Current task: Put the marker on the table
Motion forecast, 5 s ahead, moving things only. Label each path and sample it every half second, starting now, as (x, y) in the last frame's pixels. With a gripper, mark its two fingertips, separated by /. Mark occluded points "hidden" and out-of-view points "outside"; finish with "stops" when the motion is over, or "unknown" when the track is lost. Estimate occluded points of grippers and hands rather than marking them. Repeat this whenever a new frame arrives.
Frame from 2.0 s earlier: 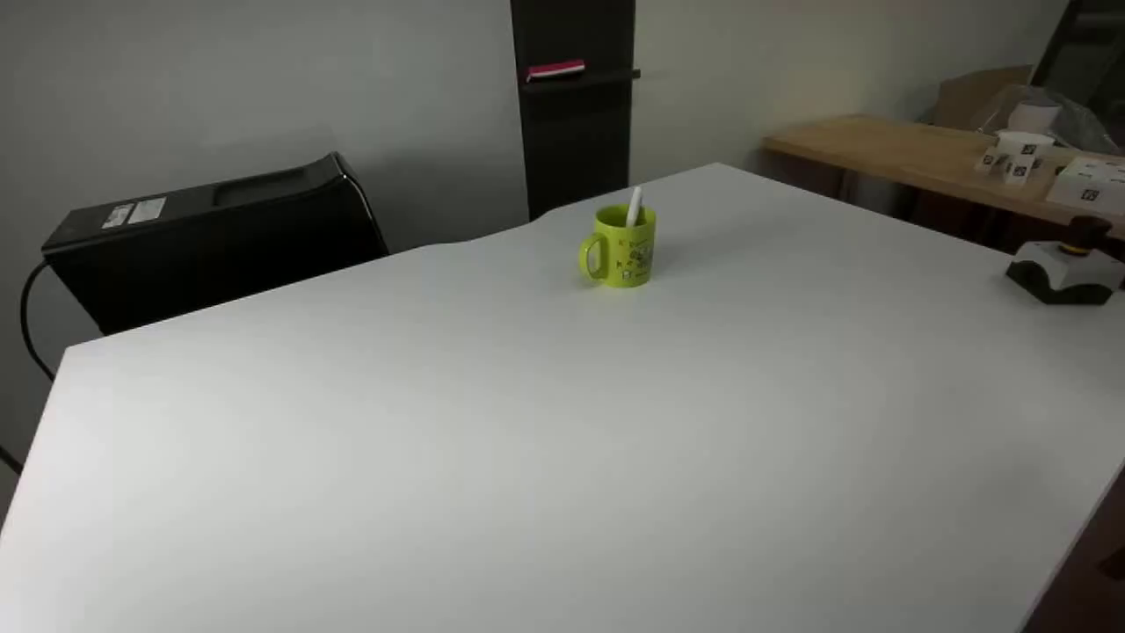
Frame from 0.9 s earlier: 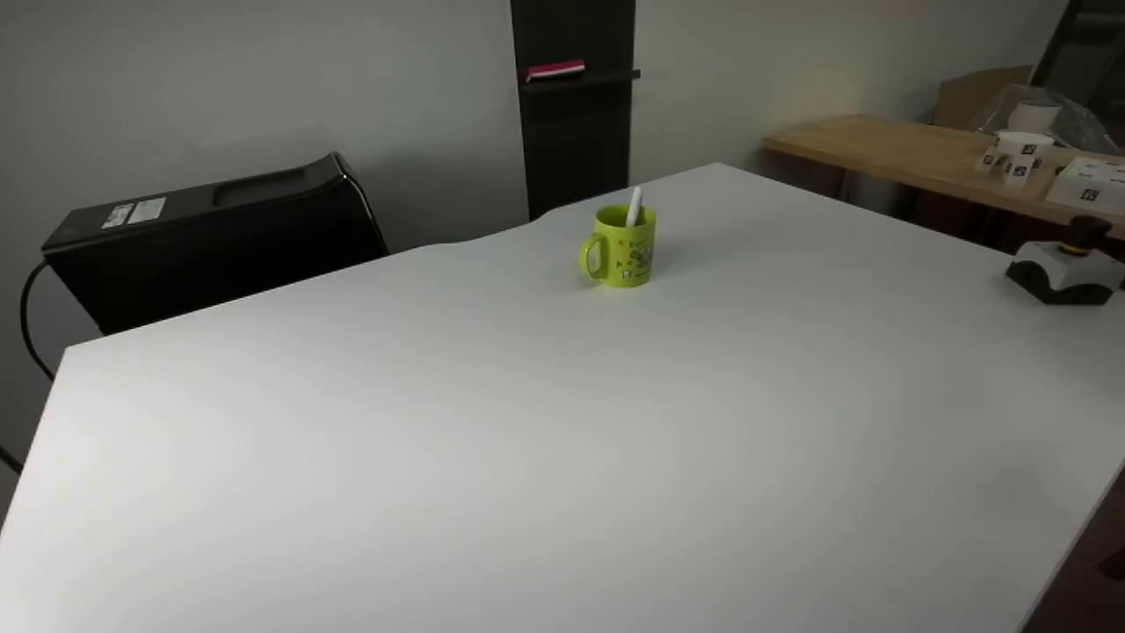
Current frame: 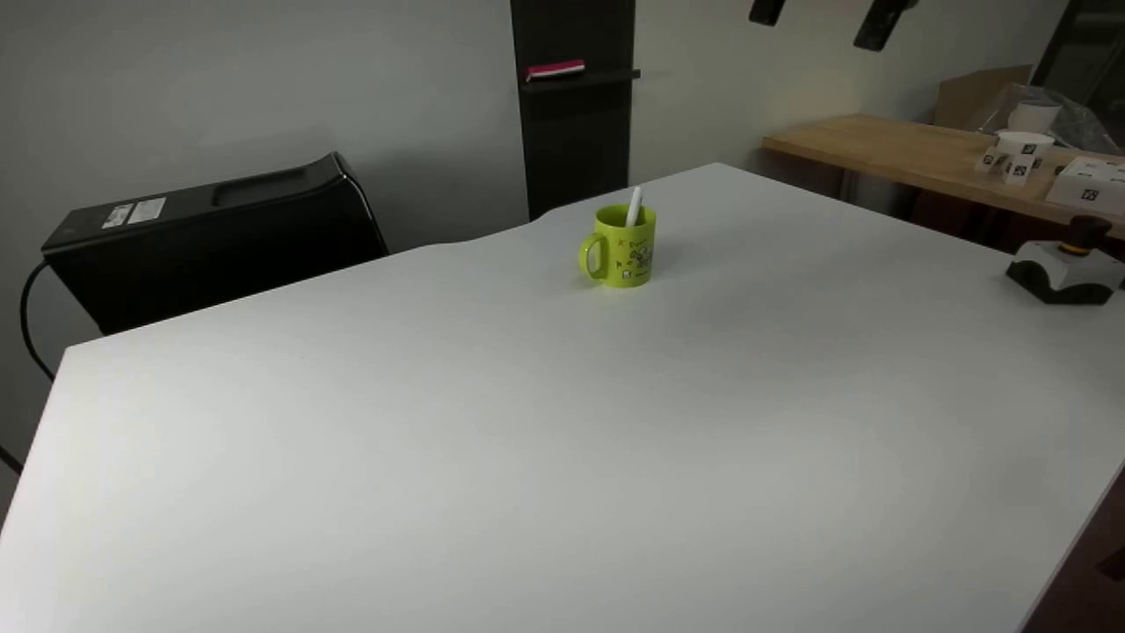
gripper: (859, 45)/(763, 23) (794, 28)/(710, 12) (791, 29)/(708, 12) (785, 60)/(705, 47) (757, 109)/(687, 101) (701, 114)/(638, 108) (672, 147)/(613, 143) (671, 173)/(613, 171) (672, 169)/(613, 167) (677, 180)/(618, 178) (682, 190)/(623, 189)

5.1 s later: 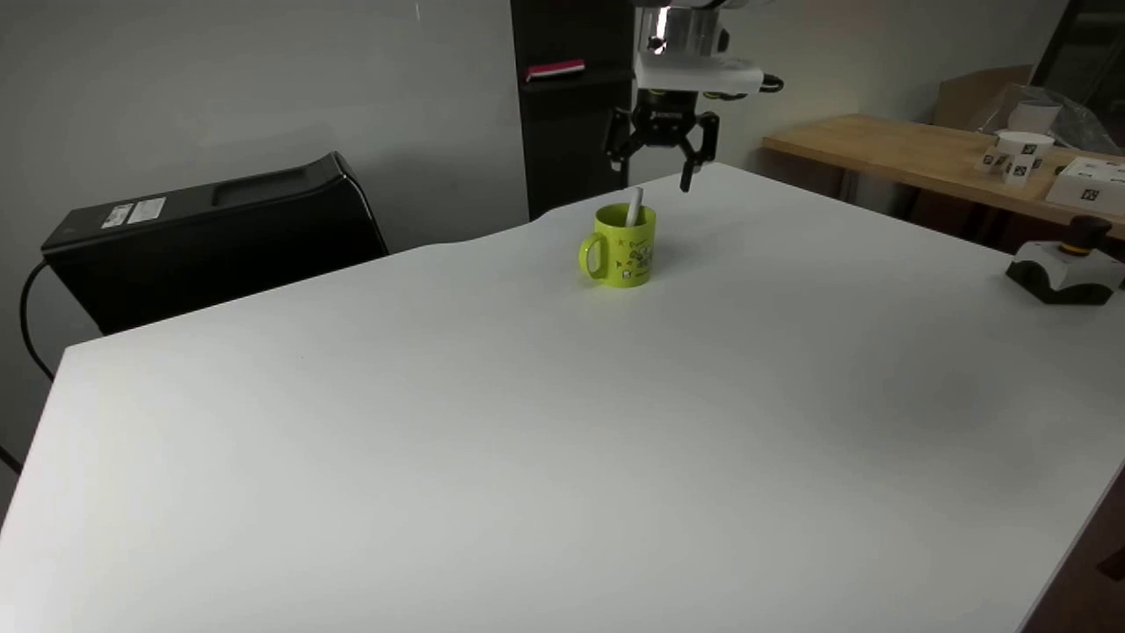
white marker with blue cap: (628, 234) (628, 234) (628, 234) (631, 235) (645, 223) (651, 208) (649, 176) (638, 128) (608, 115) (575, 156) (577, 223)
gripper: (682, 191)/(623, 189) (681, 192)/(623, 189) (682, 199)/(624, 197) (666, 208)/(637, 207) (656, 206)/(646, 206) (658, 194)/(648, 194) (656, 162)/(646, 162) (643, 108)/(632, 108) (615, 76)/(604, 77) (568, 114)/(557, 114) (574, 187)/(562, 189)

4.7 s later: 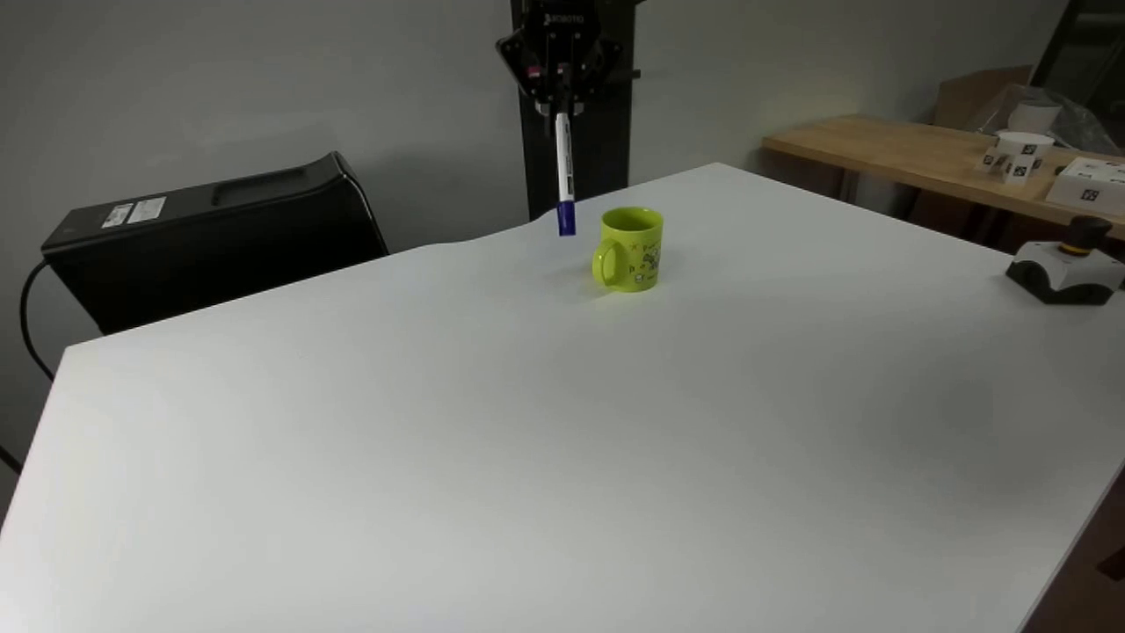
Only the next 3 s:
white marker with blue cap: (564, 174) (582, 247) (588, 308) (593, 364) (598, 387) (599, 400) (593, 401)
gripper: (564, 137)/(552, 138) (580, 211)/(569, 213) (581, 269)/(569, 271) (585, 321)/(573, 324) (605, 319)/(573, 326) (621, 231)/(553, 242) (616, 148)/(538, 154)

